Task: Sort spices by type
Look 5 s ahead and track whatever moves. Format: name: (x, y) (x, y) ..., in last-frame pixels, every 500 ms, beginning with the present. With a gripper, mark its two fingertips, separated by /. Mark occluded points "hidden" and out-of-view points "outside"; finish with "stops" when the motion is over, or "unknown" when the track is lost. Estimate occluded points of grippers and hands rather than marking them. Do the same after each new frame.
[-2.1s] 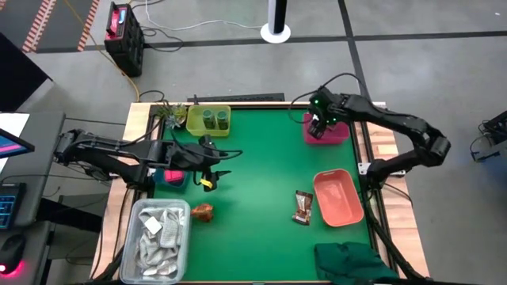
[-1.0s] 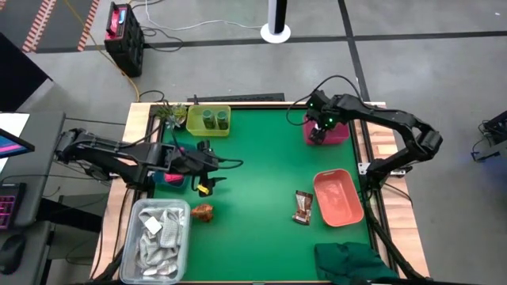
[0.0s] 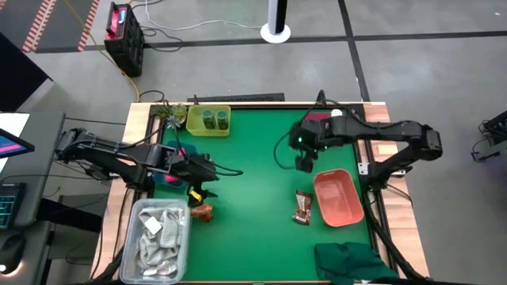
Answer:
orange-red spice packet: (203, 212) hidden hidden hidden hidden hidden hidden (247, 180) (250, 183) (251, 188) (254, 193)
robot's left gripper: (220, 181)/(217, 196) (216, 186)/(214, 201) (217, 200)/(214, 216) (210, 203)/(209, 218) (208, 205)/(207, 217) (209, 206)/(209, 206) (229, 184)/(229, 184) (246, 173)/(246, 173) (249, 174)/(249, 174) (251, 177)/(251, 178) (252, 182)/(251, 183)
robot's right gripper: (295, 159)/(300, 141) (292, 157)/(299, 139) (297, 151)/(305, 136) (296, 154)/(304, 138) (294, 154)/(301, 137) (295, 154)/(301, 137) (292, 155)/(298, 139) (283, 171)/(288, 154) (283, 176)/(287, 159) (283, 178)/(288, 161) (282, 181)/(287, 164)

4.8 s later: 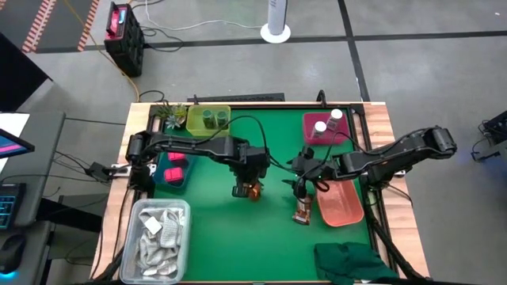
orange-red spice packet: (254, 192) (253, 194) (254, 193) (254, 193) (254, 193) (254, 193) (254, 193) (254, 193) (255, 192) (293, 187) hidden
robot's left gripper: (251, 180)/(251, 180) (253, 182)/(252, 185) (254, 180)/(253, 184) (251, 180)/(250, 183) (251, 176)/(250, 179) (246, 170)/(245, 173) (236, 158)/(236, 161) (240, 152)/(241, 156) stops
robot's right gripper: (282, 181)/(287, 163) (282, 181)/(287, 164) (282, 180)/(287, 163) (279, 186)/(282, 167) (270, 197)/(271, 178) (270, 200)/(270, 181) (256, 200)/(255, 185) (253, 196)/(252, 183) (257, 190)/(257, 190) (290, 179)/(290, 179) (322, 176)/(322, 175)

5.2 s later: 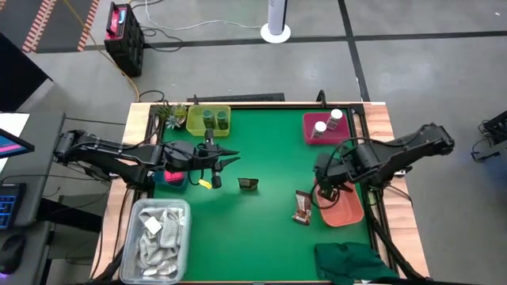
small dark brown spice packet: (248, 184) (248, 184) (248, 184) (248, 184) (248, 184) (248, 184) (248, 184) (248, 184) hidden hidden (319, 204)
robot's left gripper: (239, 154)/(240, 157) (239, 154)/(240, 157) (239, 153)/(239, 157) (239, 153)/(239, 156) (238, 155)/(238, 158) (229, 149)/(230, 153) (222, 144)/(223, 147) stops
robot's right gripper: (326, 175)/(327, 174) (330, 179)/(331, 179) (332, 190)/(333, 189) (329, 197)/(336, 188) (318, 185)/(325, 174) (272, 178)/(275, 165) (251, 180)/(252, 167) (246, 183)/(246, 173) (263, 185)/(263, 184) (297, 201)/(297, 201) (326, 202)/(326, 202)

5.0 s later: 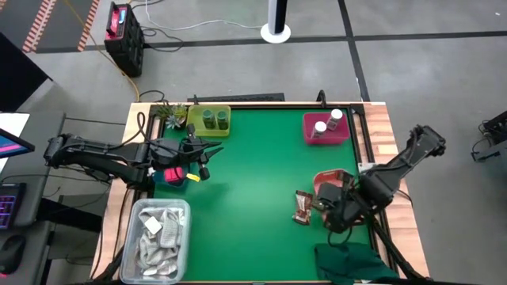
small dark brown spice packet: (319, 204) (329, 208) (334, 211) stops
robot's right gripper: (326, 202)/(326, 202) (340, 205)/(341, 205) (340, 209)/(340, 208) (338, 215)/(341, 210) (333, 202)/(338, 193) (301, 187)/(302, 178) (297, 193)/(295, 184) (302, 193)/(299, 186) (299, 195)/(296, 190) stops

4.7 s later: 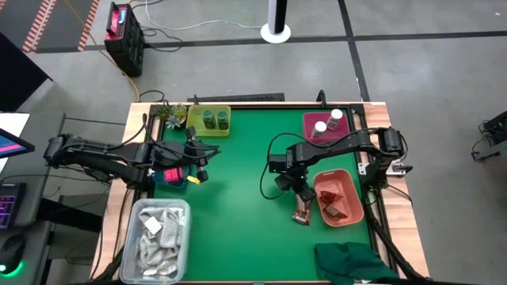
brown and white printed sachet: (303, 207) (303, 207) (303, 208) (304, 207) (304, 201) (305, 196) (304, 188) (298, 181) stops
robot's right gripper: (297, 195)/(294, 190) (296, 194)/(293, 190) (300, 195)/(298, 191) (301, 194)/(299, 190) (300, 194)/(300, 194) (306, 187)/(306, 187) (308, 181)/(308, 181) (298, 177)/(298, 174) (297, 176)/(294, 166) (298, 171)/(295, 165) (302, 171)/(296, 162)

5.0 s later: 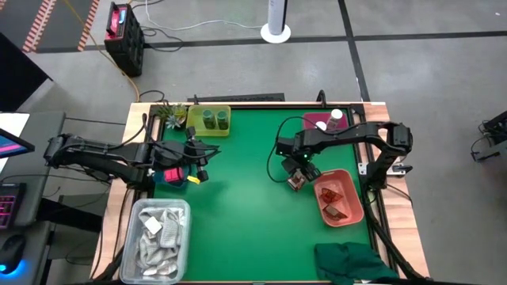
brown and white printed sachet: (299, 178) (298, 177) (294, 173) (286, 173) (283, 184) (284, 184) (285, 184) (285, 183) (283, 180) (276, 170) (265, 158)
robot's left gripper: (220, 147)/(221, 150) (220, 147)/(221, 150) (220, 147)/(221, 151) (229, 160)/(230, 163) (252, 173)/(253, 177) (268, 174)/(269, 184) (275, 172)/(274, 181) (288, 173)/(287, 182) (285, 180)/(285, 181) (276, 171)/(276, 171) (265, 157)/(265, 158)
robot's right gripper: (302, 171)/(296, 162) (302, 166)/(300, 164) (304, 166)/(304, 166) (292, 167)/(292, 167) (284, 177)/(283, 176) (295, 179)/(295, 171) (299, 164)/(299, 157) (299, 167)/(300, 159) (300, 166)/(300, 159) (301, 164)/(301, 157) (281, 155)/(284, 145)

